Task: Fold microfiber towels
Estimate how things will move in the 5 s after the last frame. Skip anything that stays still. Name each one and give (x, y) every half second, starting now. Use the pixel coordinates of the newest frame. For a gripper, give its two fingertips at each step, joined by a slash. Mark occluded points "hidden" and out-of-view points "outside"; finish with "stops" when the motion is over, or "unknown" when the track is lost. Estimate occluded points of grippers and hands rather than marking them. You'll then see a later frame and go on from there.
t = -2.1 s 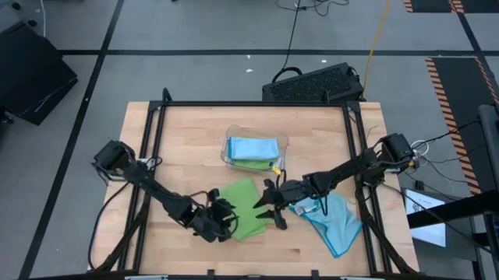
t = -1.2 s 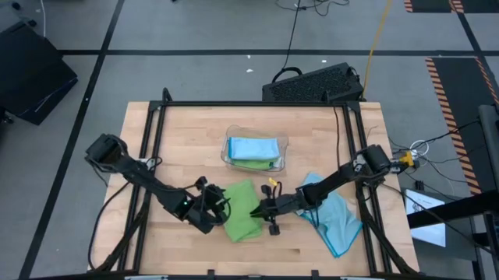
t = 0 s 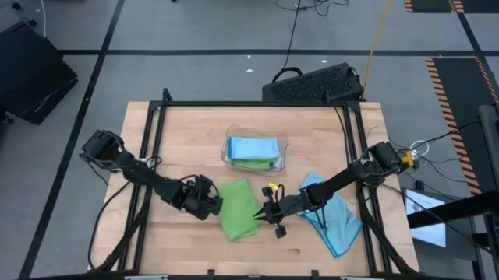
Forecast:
green microfiber towel: (238, 209) (239, 211) (237, 218) (238, 219) (238, 221) (233, 196) (236, 200) (238, 205) (241, 211) (248, 218) (243, 219)
robot's left gripper: (210, 191)/(222, 199) (219, 202)/(220, 204) (222, 205)/(222, 205) (224, 205)/(224, 205) (226, 207)/(226, 207) (223, 186)/(223, 186) (227, 199)/(227, 200) (223, 185)/(224, 186) (230, 219)/(230, 219) (238, 236)/(238, 237) (232, 238)/(232, 239)
robot's right gripper: (254, 218)/(253, 216) (254, 214)/(254, 212) (238, 204)/(238, 192) (240, 208)/(238, 192) (242, 208)/(241, 200) (241, 182)/(241, 182) (250, 200)/(250, 200) (238, 182)/(238, 182) (253, 208)/(253, 207) (261, 225)/(260, 224) (251, 221)/(251, 221)

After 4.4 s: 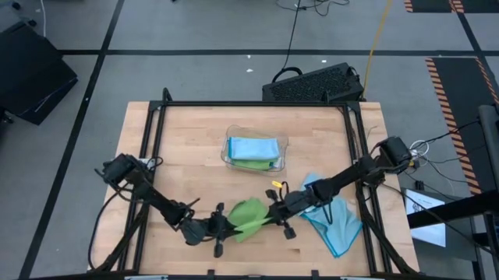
green microfiber towel: (249, 218) (244, 219) (241, 220) (241, 220) (241, 218) (242, 215) (242, 215) (241, 215) (241, 213) (242, 210) (243, 208)
robot's left gripper: (239, 235)/(239, 235) (233, 239)/(233, 239) (230, 230)/(231, 232) (225, 225)/(226, 233) (219, 209)/(222, 218) (229, 208)/(232, 217) (230, 204)/(234, 213) (235, 217)/(237, 227) (234, 215)/(236, 231) (232, 211)/(233, 220) (233, 213)/(234, 223)
robot's right gripper: (262, 223)/(262, 223) (252, 223)/(252, 223) (248, 211)/(248, 209) (247, 204)/(246, 194) (251, 220)/(248, 209) (249, 215)/(247, 208) (244, 207)/(244, 206) (245, 209)/(245, 207) (255, 227)/(253, 219) (248, 228)/(245, 215) (247, 219)/(242, 209)

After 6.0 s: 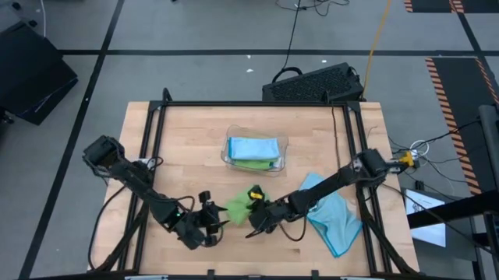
green microfiber towel: (246, 205) (243, 163) (246, 137) (246, 142) (247, 139) (247, 141) (248, 146) (250, 148) stops
robot's right gripper: (247, 208)/(247, 208) (246, 165)/(246, 164) (248, 139)/(248, 138) (247, 145)/(247, 144) (249, 130)/(249, 129) (248, 141)/(248, 141) (248, 150)/(248, 145) (249, 154)/(249, 145) (243, 151)/(244, 144) (236, 146)/(236, 146) (236, 152)/(236, 152)

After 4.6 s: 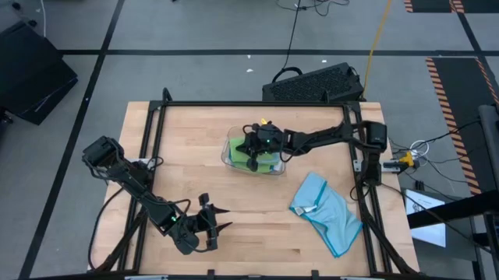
light blue microfiber towel: (327, 214) (327, 214) (327, 214) (327, 214) (327, 214) (327, 214) (327, 214) (327, 214) (326, 214) (325, 214) (309, 213)
robot's left gripper: (230, 211)/(232, 222) (232, 209)/(234, 220) (232, 210)/(234, 220) (231, 210)/(234, 221) (232, 210)/(234, 221) (232, 210)/(234, 221) (232, 210)/(234, 220) (237, 213)/(239, 224) (243, 209)/(244, 220) (246, 204)/(248, 215) (250, 206)/(252, 218)
robot's right gripper: (236, 148)/(236, 147) (237, 152)/(237, 152) (238, 152)/(238, 152) (240, 147)/(240, 147) (257, 142)/(257, 142) (257, 140)/(257, 140) (273, 163)/(273, 163) (301, 203)/(301, 201) (318, 225)/(317, 218) (319, 226)/(320, 219) (309, 218)/(309, 218)

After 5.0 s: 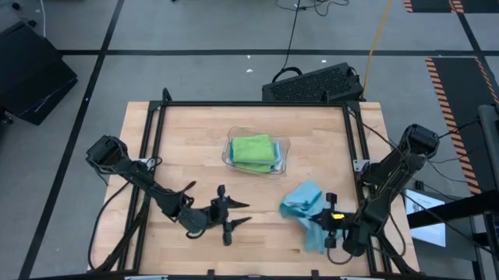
light blue microfiber towel: (309, 213) (294, 217) (291, 214) (289, 233) (289, 236) (288, 238) (285, 238) (280, 232) (278, 231) stops
robot's left gripper: (250, 206)/(252, 218) (272, 228)/(273, 241) (275, 216)/(277, 229) (278, 216)/(279, 229) (273, 211)/(274, 223) (280, 211)/(280, 223) (275, 216)/(275, 216) (258, 217)/(258, 218) (257, 219)/(257, 220) (255, 239)/(255, 248) (249, 226)/(247, 235)
robot's right gripper: (309, 218)/(309, 218) (303, 216)/(303, 216) (298, 206)/(298, 206) (299, 235)/(299, 235) (299, 236)/(299, 236) (299, 236)/(299, 236) (298, 236)/(298, 236) (298, 227)/(297, 222) (303, 219)/(302, 208) (309, 227)/(308, 217) (308, 229)/(307, 219)

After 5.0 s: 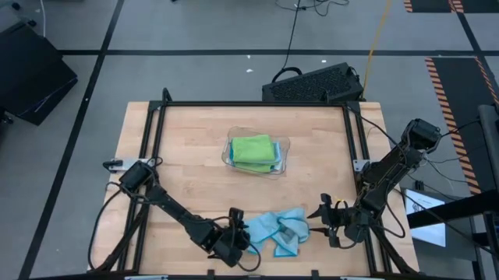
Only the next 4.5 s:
robot's left gripper: (249, 226)/(247, 235) (247, 229)/(245, 238) (245, 230)/(245, 230) (249, 219)/(249, 220) (250, 218)/(250, 218) (249, 220)/(250, 221) stops

